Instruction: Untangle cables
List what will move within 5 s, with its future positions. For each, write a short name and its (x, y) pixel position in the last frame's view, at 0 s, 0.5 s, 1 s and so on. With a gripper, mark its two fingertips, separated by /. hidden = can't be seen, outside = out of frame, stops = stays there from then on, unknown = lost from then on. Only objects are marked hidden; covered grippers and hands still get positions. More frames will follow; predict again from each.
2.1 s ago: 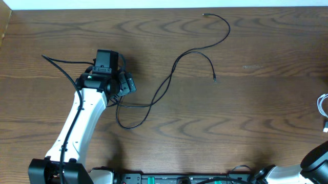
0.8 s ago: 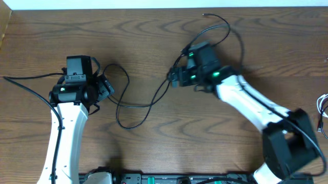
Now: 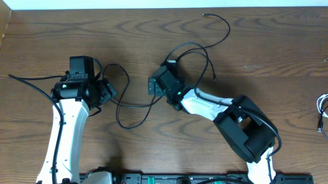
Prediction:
long thin black cable: (164, 81) (164, 81) (164, 81) (164, 81) (170, 80) (184, 79) (197, 78) (209, 77) (220, 76) (217, 79) (215, 83)
robot's right gripper: (151, 81)/(173, 81) (163, 67)/(185, 68) (167, 52)/(190, 54) (153, 74)/(175, 72) (163, 76)/(171, 76) (190, 76)/(190, 76) (216, 60)/(216, 60) (286, 23)/(286, 23) (245, 42)/(245, 42) (231, 61)/(231, 61) (221, 71)/(222, 71)

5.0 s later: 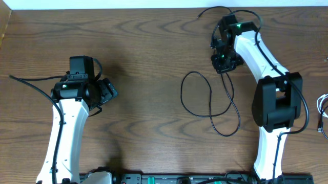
long thin black cable: (215, 83) (215, 83) (215, 83) (214, 84) (211, 83) (237, 66) (280, 64) (314, 72) (308, 75) (299, 84) (295, 87)
robot's right gripper: (221, 71)/(222, 71) (227, 68)/(229, 67) (224, 75)/(228, 74) (223, 76)/(223, 76) (218, 75)/(218, 75) (256, 30)/(256, 30) outside outside outside outside outside

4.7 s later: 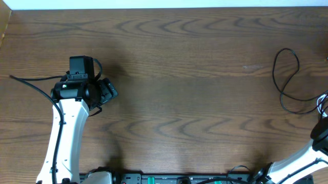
long thin black cable: (296, 87) (294, 87) (294, 87) (294, 87) (294, 89) (297, 90) (300, 90) (300, 90) (299, 90) (299, 90) (290, 84)
coiled white cable: (323, 105) (323, 105) hidden (323, 105) hidden hidden (323, 105) (323, 105) (322, 104) (322, 104) (314, 95)
black USB cable: (323, 118) (323, 118) hidden hidden hidden hidden (323, 118) (323, 115) (322, 109) (322, 102) (313, 87)
robot's right gripper: outside outside (285, 50)/(303, 53) (271, 81)/(290, 86) (275, 93)/(275, 93) (301, 90)/(303, 92) (324, 85)/outside outside outside outside (311, 75)/(313, 76)

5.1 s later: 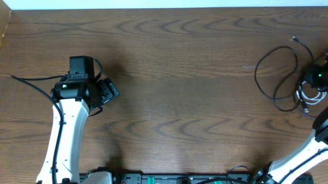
long thin black cable: (287, 82) (277, 72) stops
coiled white cable: (311, 93) (293, 83) stops
black USB cable: (310, 83) (298, 75) stops
robot's left gripper: (91, 104)/(112, 91) (91, 104)/(112, 91) (109, 85)/(134, 82) (112, 108)/(137, 108) (109, 111)/(135, 111) stops
robot's right gripper: (306, 73)/(308, 74) (284, 67)/(287, 69) (288, 61)/(299, 66) (257, 77)/(277, 78) (257, 103)/(289, 101) (256, 119)/(288, 117) (261, 102)/(297, 98) (255, 103)/(291, 98) (250, 98)/(285, 93) (244, 103)/(274, 97) (242, 105)/(272, 99)

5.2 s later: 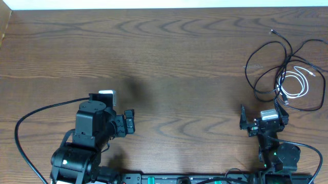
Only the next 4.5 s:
robot's left gripper: (107, 111)/(134, 112) (107, 111)/(134, 112) (99, 119)/(126, 117) (98, 114)/(123, 112) (96, 104)/(122, 104) stops

